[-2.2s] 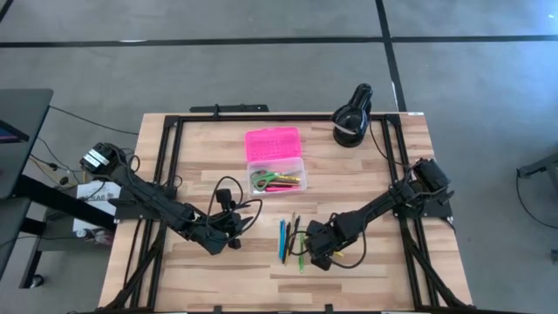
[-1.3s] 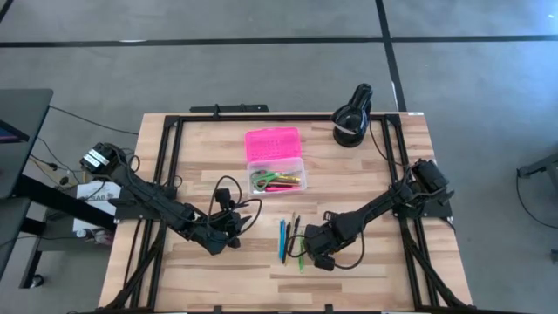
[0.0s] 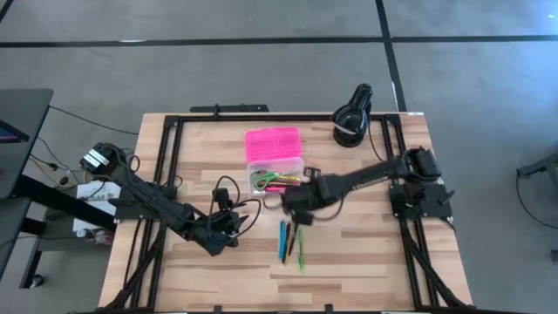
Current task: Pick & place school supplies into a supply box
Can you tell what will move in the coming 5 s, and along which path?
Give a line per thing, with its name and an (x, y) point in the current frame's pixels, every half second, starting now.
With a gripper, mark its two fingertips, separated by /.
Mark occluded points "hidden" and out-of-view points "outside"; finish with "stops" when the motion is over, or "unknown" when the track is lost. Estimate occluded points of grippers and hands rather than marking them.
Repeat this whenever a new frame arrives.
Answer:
robot's left gripper: (247, 205)/(249, 215) (246, 209)/(248, 220) (245, 209)/(247, 219) (245, 210)/(247, 220) (244, 211)/(246, 221) (246, 214)/(247, 225) (263, 230)/(260, 241) (279, 232)/(276, 242) (291, 237)/(288, 247) stops
robot's right gripper: (300, 195)/(301, 192) (279, 168)/(280, 165) (279, 167)/(279, 164) (281, 168)/(282, 165) (284, 169)/(285, 167) (284, 177)/(286, 168) (300, 203)/(301, 193) (311, 231)/(313, 221) (327, 248)/(330, 239) stops

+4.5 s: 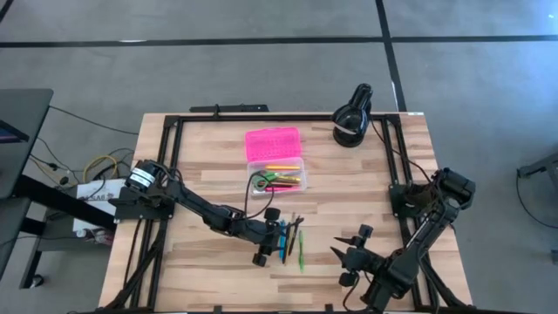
blue marker: (282, 239) (282, 239) (282, 239) (274, 247) (242, 281) stops
robot's left gripper: (288, 238)/(286, 248) (289, 238)/(287, 249) (287, 239)/(285, 249) (282, 240)/(279, 250) (272, 235)/(270, 245) (257, 240)/(255, 251) (245, 259)/(245, 269) (249, 281)/(248, 290) (242, 274)/(243, 281) stops

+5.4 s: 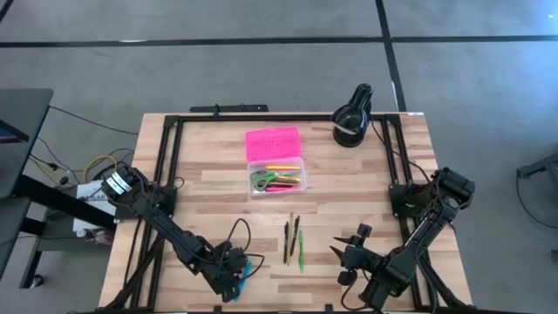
robot's left gripper: (242, 274)/(244, 282) (243, 270)/(246, 282) (245, 272)/(247, 283) (243, 267)/(246, 278) (237, 256)/(241, 267) (235, 250)/(235, 262) (230, 251)/(230, 263) (230, 252)/(231, 262) (234, 254)/(234, 261) (244, 243)/(245, 249) (249, 237)/(250, 243)

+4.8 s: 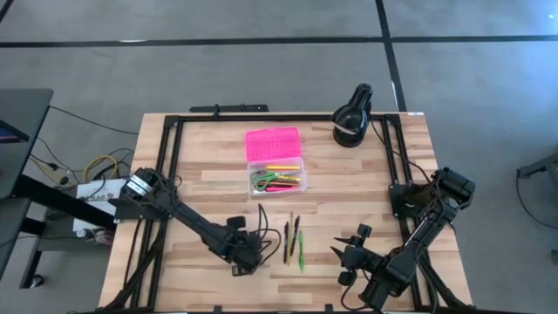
robot's left gripper: (248, 239)/(249, 245) (251, 231)/(252, 237) (257, 218)/(258, 224) (244, 216)/(243, 223) (246, 218)/(244, 226) (248, 221)/(245, 228) (250, 222)/(247, 230) (253, 224)/(250, 231) (253, 226)/(252, 230) (254, 225)/(254, 227) (257, 225)/(257, 227)

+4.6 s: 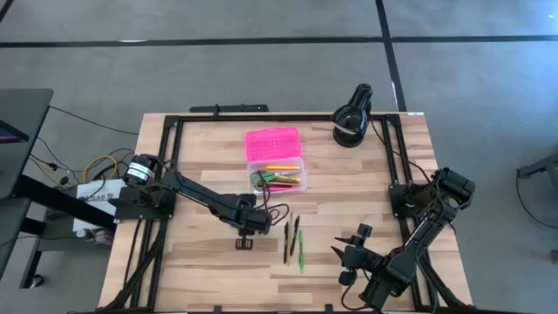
robot's left gripper: (254, 224)/(254, 227) (257, 225)/(257, 227) (264, 224)/(264, 227) (271, 217)/(271, 220) (275, 185)/(275, 187) (278, 167)/(278, 169) (277, 165)/(277, 170) (273, 181)/(272, 187) (254, 194)/(253, 202) (229, 211)/(228, 219) (222, 225)/(220, 233)
robot's right gripper: (332, 246)/(335, 238) (332, 246)/(335, 239) (332, 246)/(335, 239) (332, 246)/(335, 238) (332, 246)/(335, 238) (332, 246)/(335, 238) (332, 246)/(335, 238) (330, 244)/(333, 237) (326, 241)/(329, 234) (307, 245)/(310, 237) (303, 244)/(306, 237)

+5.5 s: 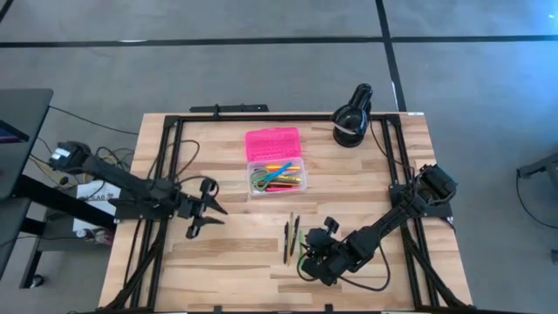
green pen: (301, 251) (301, 251) (301, 251) (301, 251) (301, 251) (301, 251) (301, 251) (293, 239) stops
black pen: (286, 242) (286, 242) (286, 242) (286, 242) (286, 242) (286, 242) (286, 242) (264, 228) (259, 224) stops
yellow pencil: (290, 239) (290, 239) (290, 239) (290, 239) (290, 239) (290, 239) (290, 239) (276, 228) stops
black pen: (295, 235) (295, 235) (295, 235) (295, 235) (295, 235) (295, 235) (295, 235) (290, 228) stops
robot's left gripper: (227, 215)/(225, 222) (232, 205)/(230, 212) (220, 199)/(219, 206) (219, 194)/(218, 201) (218, 205)/(216, 213) stops
robot's right gripper: (301, 244)/(305, 237) (302, 243)/(306, 237) (302, 242)/(305, 235) (301, 241)/(305, 235) (300, 240)/(304, 234) (302, 246)/(306, 241) (300, 249)/(305, 244) (297, 250)/(302, 245) (293, 245)/(294, 239) (290, 238)/(291, 232) (290, 240)/(291, 234)

